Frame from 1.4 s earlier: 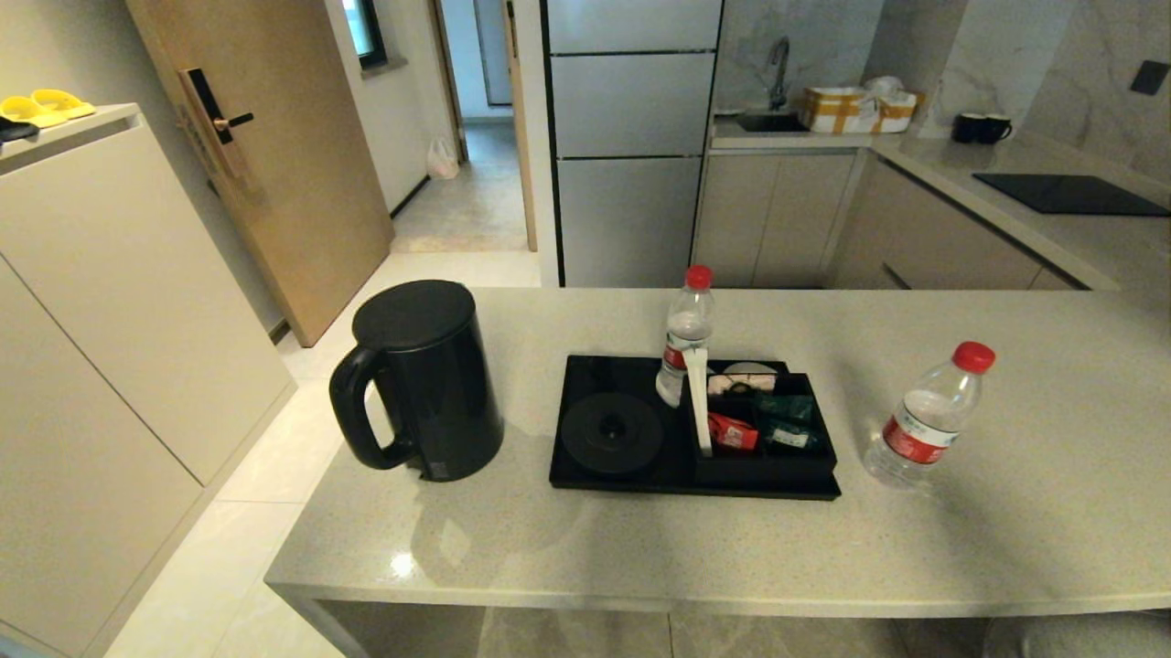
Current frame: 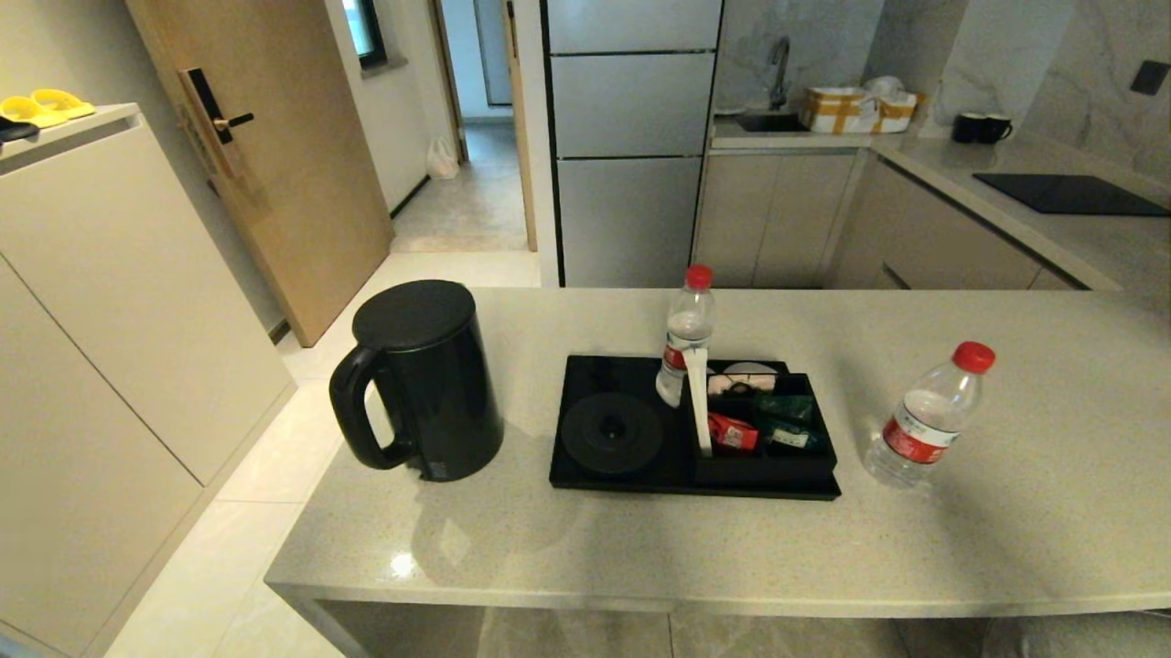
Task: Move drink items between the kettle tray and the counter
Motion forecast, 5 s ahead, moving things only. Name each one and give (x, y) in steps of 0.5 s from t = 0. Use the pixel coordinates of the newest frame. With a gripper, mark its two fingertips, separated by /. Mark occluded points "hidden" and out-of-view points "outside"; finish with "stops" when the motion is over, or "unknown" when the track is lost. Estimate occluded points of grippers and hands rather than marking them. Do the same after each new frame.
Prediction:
clear water bottle with red cap: (928, 419) (928, 419) (928, 419) (928, 419) (928, 419) (928, 419) (928, 419) (929, 417) (934, 393) (940, 364) (945, 335)
robot's right gripper: outside outside outside (1007, 461)/(1010, 462) (1012, 423)/(1015, 424) (982, 448)/(985, 449) (928, 435)/(974, 437) (923, 439)/(1006, 447) (879, 396)/(963, 406) (888, 383)/(954, 393) (906, 324)/(951, 330)

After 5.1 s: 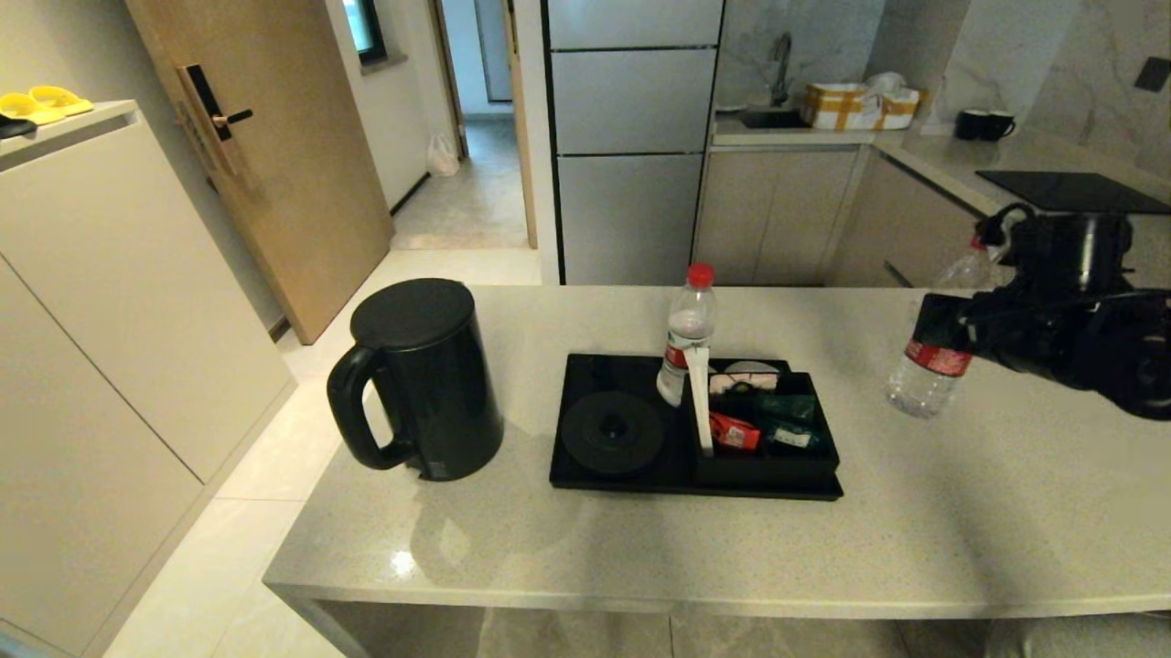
clear water bottle with red cap: (946, 331) (879, 323) (813, 314) (768, 312) (766, 322) (764, 332) stops
robot's right gripper: (906, 311)/(951, 317) (816, 244)/(858, 244) (753, 267)/(788, 264) (745, 290)/(779, 290) (731, 312)/(765, 314) (734, 332)/(769, 334) (747, 345)/(782, 348) (747, 342)/(782, 344) (749, 333)/(783, 335) (754, 314)/(789, 315) (745, 337)/(780, 337)

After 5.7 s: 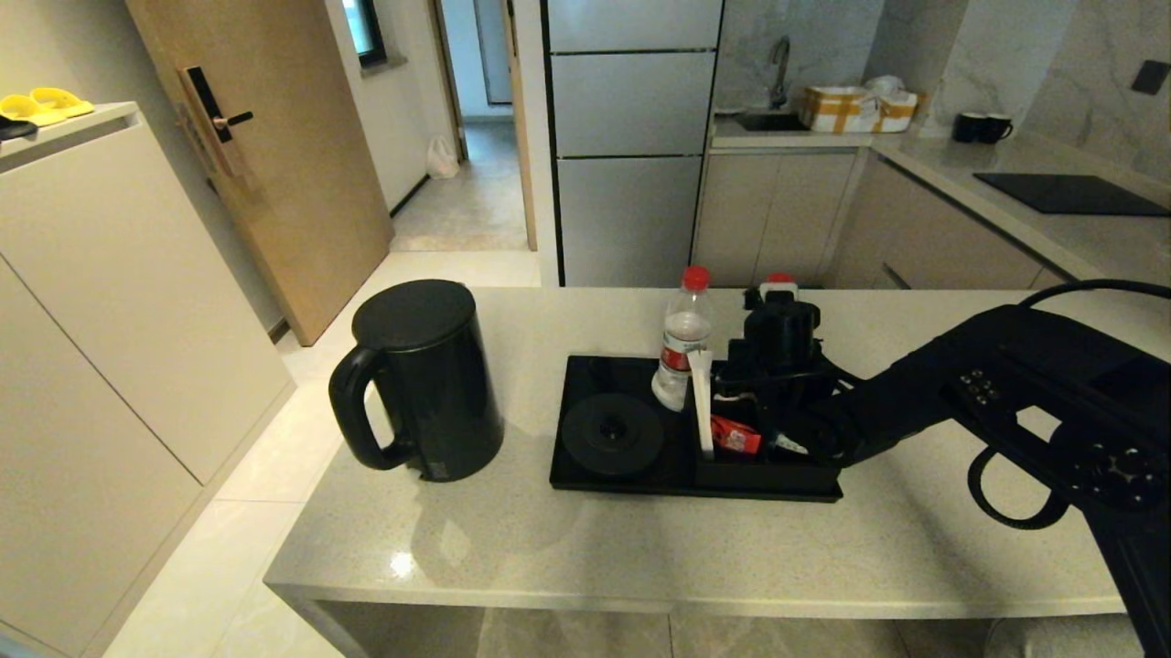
robot's right gripper: (744, 354)/(779, 354) (752, 350)/(792, 350) (748, 346)/(810, 347) (753, 344)/(825, 344) (761, 344)/(842, 344) (801, 327)/(899, 329) (947, 280)/(1017, 280) outside outside stops

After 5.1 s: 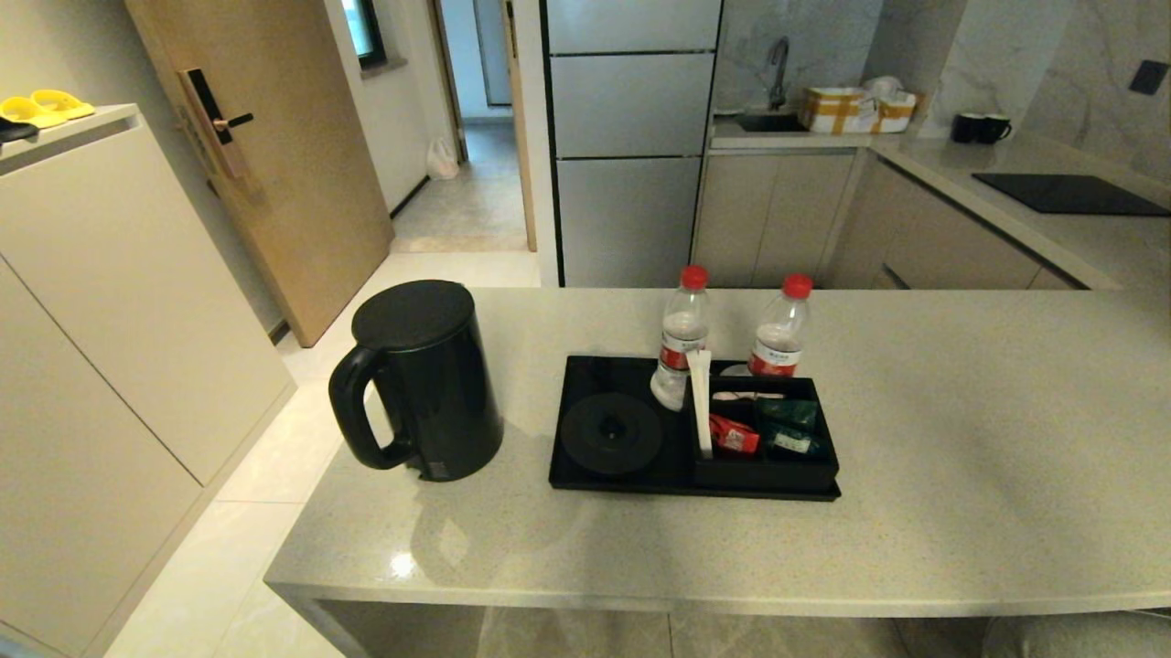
robot's left gripper: outside outside outside outside outside outside (218, 433)/(220, 432) (210, 428)/(211, 429) (253, 434)/(252, 447) (296, 430)/(290, 457) (309, 412)/(307, 446)

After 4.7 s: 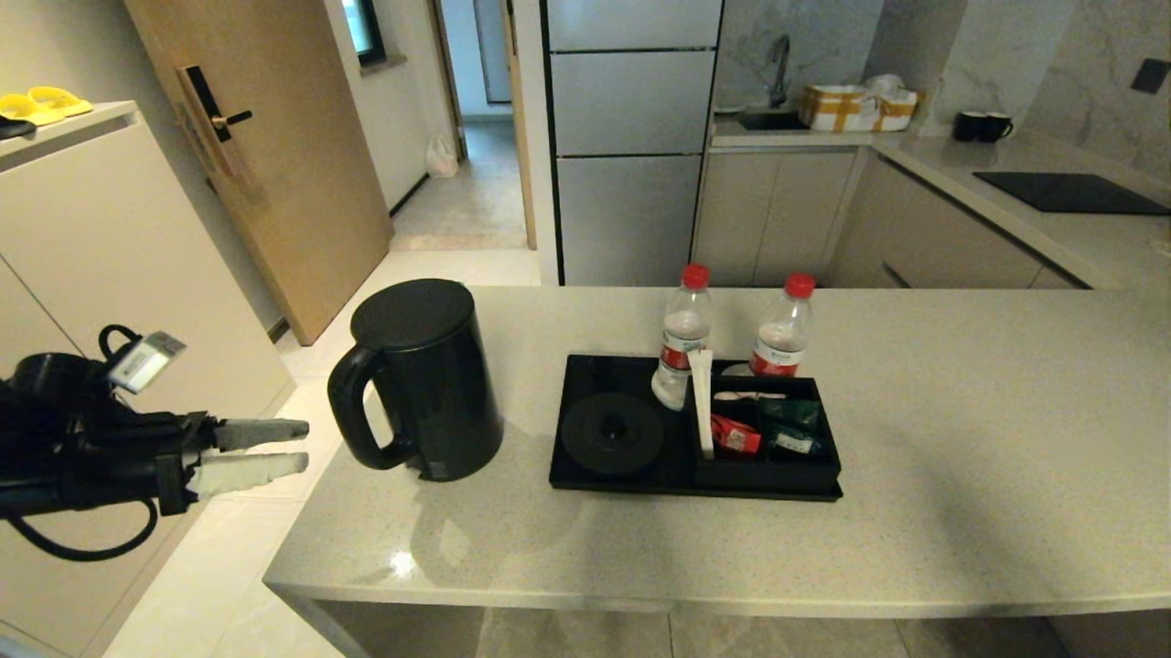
black electric kettle: (424, 380) (424, 380) (425, 380) (432, 379) (439, 379) (445, 377) (448, 375) (448, 375) (447, 376) (444, 383) (444, 393)
robot's left gripper: (302, 420)/(298, 452) (326, 408)/(324, 443) (371, 392)/(365, 436) (381, 394)/(369, 439) (408, 419)/(399, 466) (418, 416)/(413, 458) (416, 405)/(408, 451) (427, 401)/(418, 453) (452, 412)/(441, 469) (471, 430)/(463, 477) (469, 443)/(467, 459)

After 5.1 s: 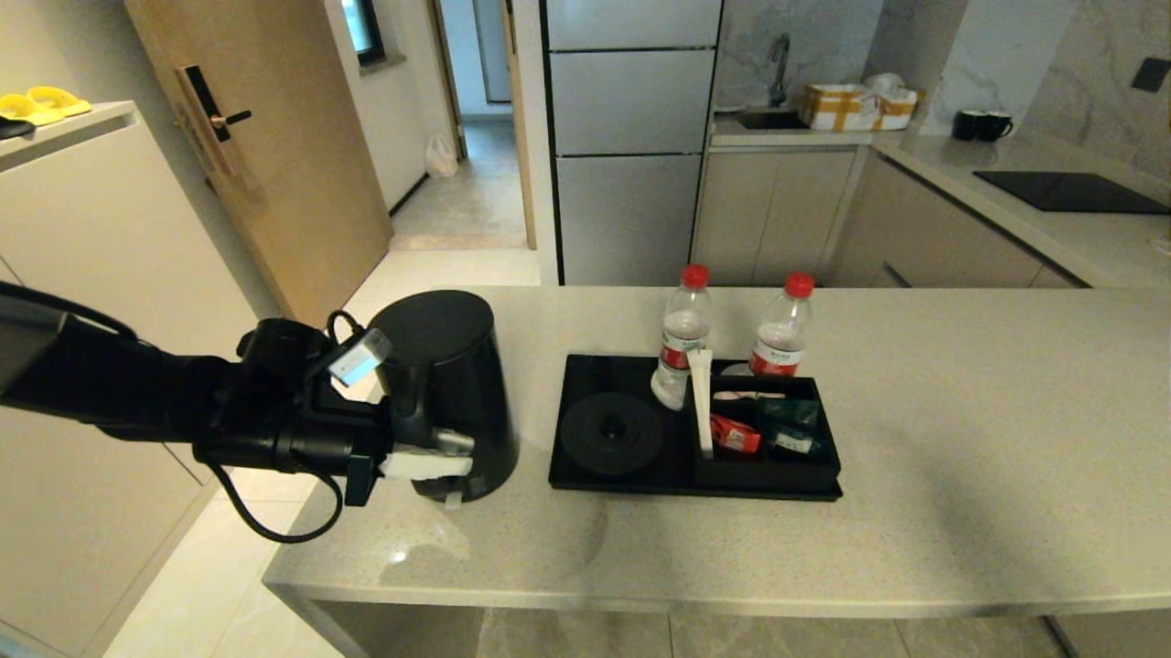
black electric kettle: (445, 395) (453, 398) (482, 383) (520, 343) (570, 325) (592, 339) (609, 357) (614, 375) (617, 382) (625, 377) (631, 373)
robot's left gripper: (469, 442)/(467, 458) (482, 430)/(481, 445) (528, 384)/(528, 401) (555, 333)/(557, 350) (626, 335)/(629, 352) (647, 358)/(650, 374) (656, 410)/(659, 427) (651, 435)/(653, 454) (647, 448)/(651, 466) (656, 457)/(661, 474) (659, 449)/(672, 494)

